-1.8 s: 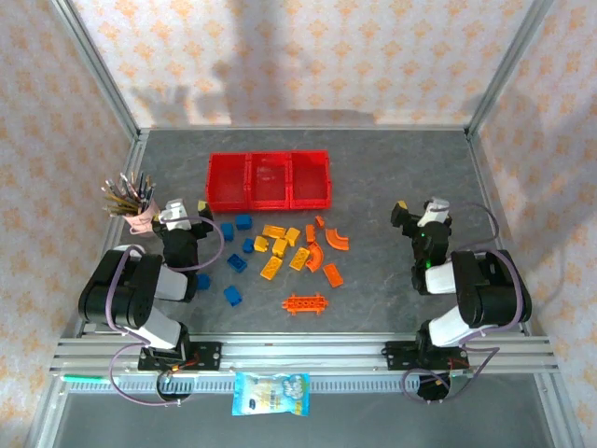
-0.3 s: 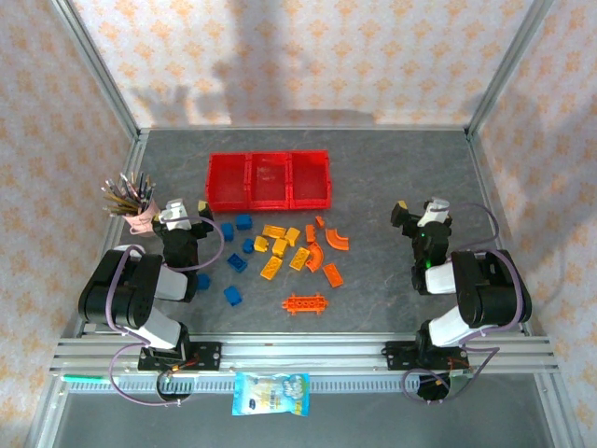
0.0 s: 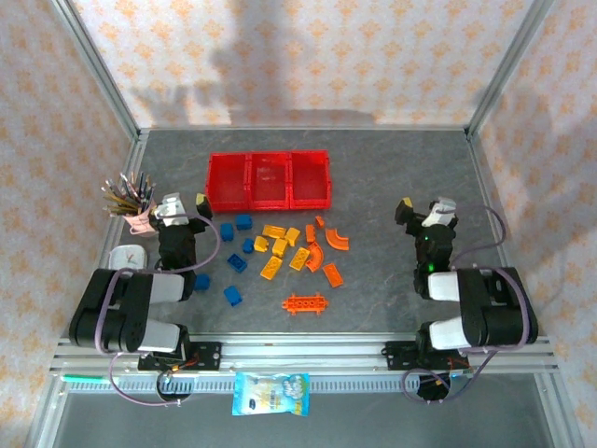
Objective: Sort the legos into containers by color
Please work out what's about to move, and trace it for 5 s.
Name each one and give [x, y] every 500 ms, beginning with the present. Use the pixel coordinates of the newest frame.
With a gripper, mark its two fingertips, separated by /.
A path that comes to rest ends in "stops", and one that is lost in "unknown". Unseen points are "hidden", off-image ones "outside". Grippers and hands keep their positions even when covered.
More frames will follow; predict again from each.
small yellow brick: [279, 247] [279, 247] [279, 247] [279, 247] hidden hidden hidden hidden hidden hidden [235, 187]
robot's left gripper: [163, 204]/[197, 196] [157, 199]/[186, 185] [196, 201]/[222, 188] [257, 224]/[283, 221] [271, 242]/[291, 244] [271, 244]/[287, 246] [275, 243]/[284, 245] [268, 223]/[278, 224] [217, 189]/[226, 186] [217, 167]/[228, 163] [220, 167]/[235, 162]
robot's right gripper: [409, 200]/[441, 208] [423, 181]/[450, 198] [397, 189]/[423, 205] [348, 225]/[375, 233] [323, 242]/[350, 245] [323, 240]/[350, 244] [323, 239]/[351, 243] [319, 226]/[346, 229] [303, 213]/[329, 216] [300, 203]/[327, 206] [301, 197]/[329, 198]

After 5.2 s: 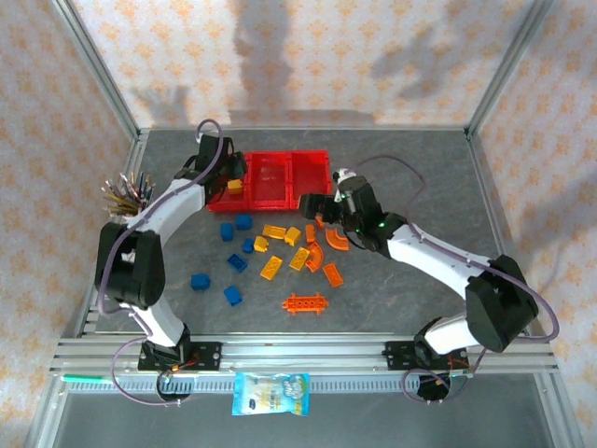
small yellow brick: [292, 236] hidden hidden hidden hidden hidden hidden hidden [229, 180] hidden [231, 174]
robot's left gripper: [223, 166]/[239, 161] [275, 205]/[294, 206] [283, 232]/[302, 235] [285, 236]/[299, 239] [287, 235]/[296, 237] [284, 216]/[293, 218] [231, 187]/[240, 185] [218, 173]/[226, 171] [215, 167]/[231, 163] [250, 199]/[268, 197] [257, 230]/[274, 231]
robot's right gripper: [304, 200]/[334, 201] [326, 227]/[353, 230] [326, 236]/[352, 240] [326, 234]/[352, 238] [326, 234]/[353, 238] [323, 221]/[350, 224] [302, 208]/[328, 210] [296, 207]/[322, 210] [295, 200]/[321, 202] [309, 222]/[336, 223] [316, 244]/[342, 245]

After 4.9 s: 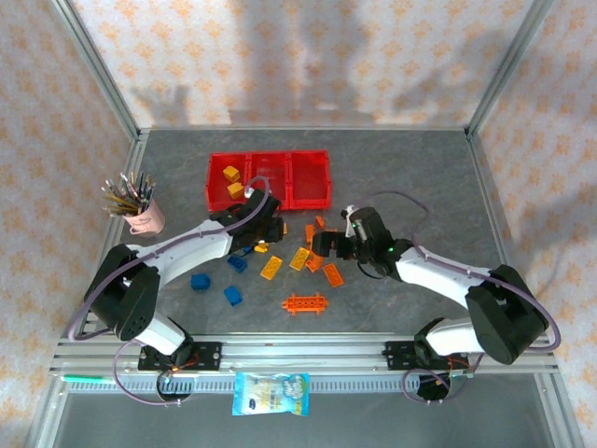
small yellow brick: [261, 244] hidden hidden hidden hidden hidden hidden hidden [227, 185] stops
robot's left gripper: [258, 227]/[276, 227] [254, 239]/[272, 239] [258, 240]/[270, 240] [260, 242]/[271, 243] [264, 236]/[269, 236] [228, 198]/[233, 196] [214, 174]/[223, 171] [217, 176]/[230, 171] [248, 218]/[263, 217] [263, 258]/[282, 260] [266, 267]/[282, 269]
robot's right gripper: [315, 242]/[342, 243] [315, 244]/[342, 245] [315, 244]/[342, 245] [315, 244]/[342, 245] [314, 241]/[341, 242] [301, 218]/[327, 219] [294, 204]/[320, 204] [295, 206]/[322, 204] [311, 235]/[338, 235] [317, 254]/[343, 254] [317, 252]/[344, 253]

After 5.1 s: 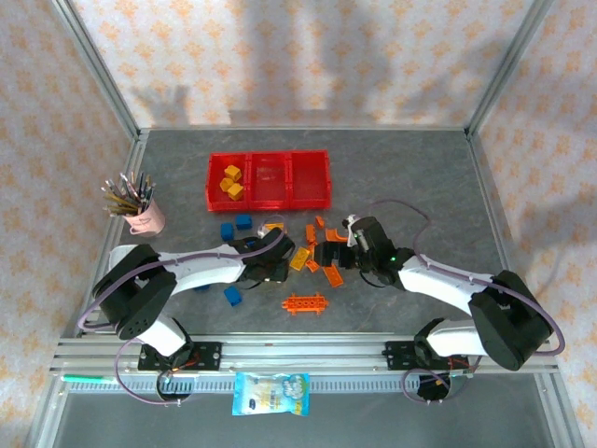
robot's left gripper: [267, 268]/[281, 270] [268, 262]/[277, 263] [250, 217]/[259, 216] [227, 183]/[235, 180] [222, 177]/[236, 173] [223, 176]/[241, 171] [258, 213]/[284, 209] [260, 229]/[287, 224] [265, 228]/[288, 224] [266, 226]/[285, 223] [259, 217]/[279, 213]
robot's right gripper: [317, 252]/[344, 252] [316, 250]/[343, 251] [305, 224]/[331, 225] [297, 215]/[323, 217] [296, 210]/[323, 212] [304, 210]/[331, 212] [322, 230]/[348, 234] [321, 228]/[347, 232] [322, 229]/[347, 233] [322, 230]/[347, 234] [319, 223]/[345, 225]

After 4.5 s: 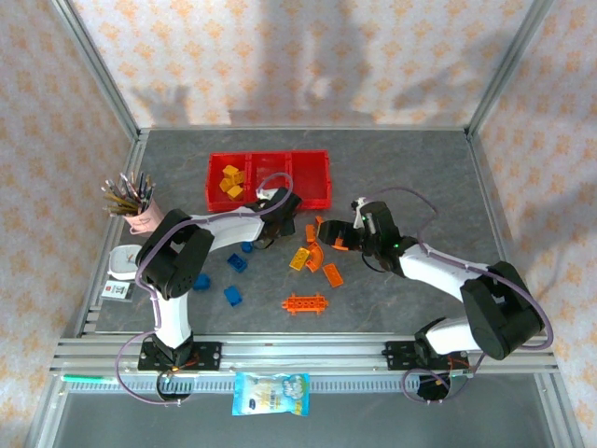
robot's left gripper: [266, 226]/[285, 223] [258, 217]/[279, 213] [212, 187]/[231, 179] [209, 172]/[230, 162] [215, 175]/[238, 164] [263, 224]/[287, 224] [281, 255]/[305, 261] [281, 262]/[302, 267] [285, 253]/[303, 257] [287, 253]/[299, 256] [282, 249]/[291, 250]
robot's right gripper: [322, 230]/[347, 234] [319, 222]/[345, 224] [300, 214]/[327, 214] [298, 208]/[325, 207] [304, 208]/[331, 209] [320, 239]/[347, 241] [330, 247]/[356, 252] stops

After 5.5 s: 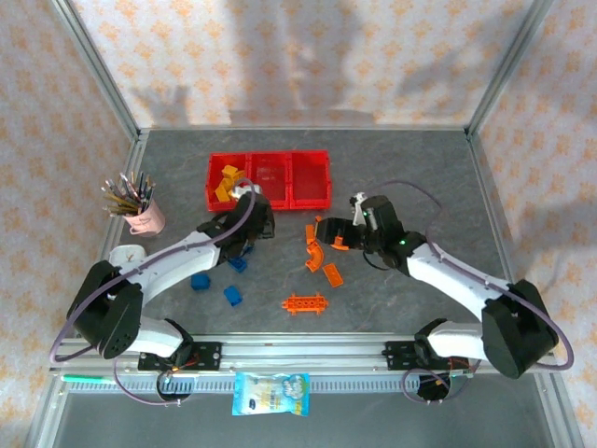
robot's left gripper: [258, 219]/[267, 218] [232, 178]/[240, 175] [221, 168]/[238, 163] [238, 171]/[259, 166] [282, 217]/[302, 214] [307, 237]/[328, 235] [304, 233]/[322, 230] [304, 234]/[313, 232] [301, 229]/[307, 228] [272, 189]/[278, 187] [261, 175]/[272, 172]
robot's right gripper: [319, 229]/[345, 232] [307, 214]/[333, 217] [307, 212]/[333, 215] [315, 211]/[342, 214] [331, 232]/[359, 237] [349, 236]/[375, 246] [349, 235]/[374, 245] [348, 235]/[373, 245] [343, 233]/[368, 241] [323, 219]/[348, 224] [323, 209]/[348, 215]

